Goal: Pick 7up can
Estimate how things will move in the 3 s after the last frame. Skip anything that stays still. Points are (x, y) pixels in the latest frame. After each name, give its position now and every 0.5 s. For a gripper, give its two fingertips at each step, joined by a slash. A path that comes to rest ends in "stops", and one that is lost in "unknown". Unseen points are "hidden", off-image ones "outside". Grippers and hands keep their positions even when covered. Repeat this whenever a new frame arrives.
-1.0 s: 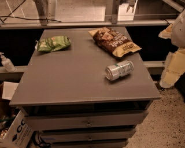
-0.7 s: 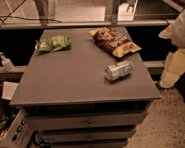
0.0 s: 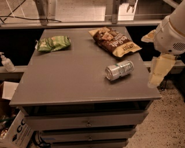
silver 7up can: (119, 70) (119, 70) (119, 70) (119, 70) (118, 69) (116, 67) (115, 66)
robot gripper: (151, 86)/(142, 40) (141, 85)/(130, 43) (135, 85)/(123, 47) (132, 86)/(120, 51) (127, 84)/(117, 54) (122, 80)/(115, 55) (116, 76)/(113, 56)

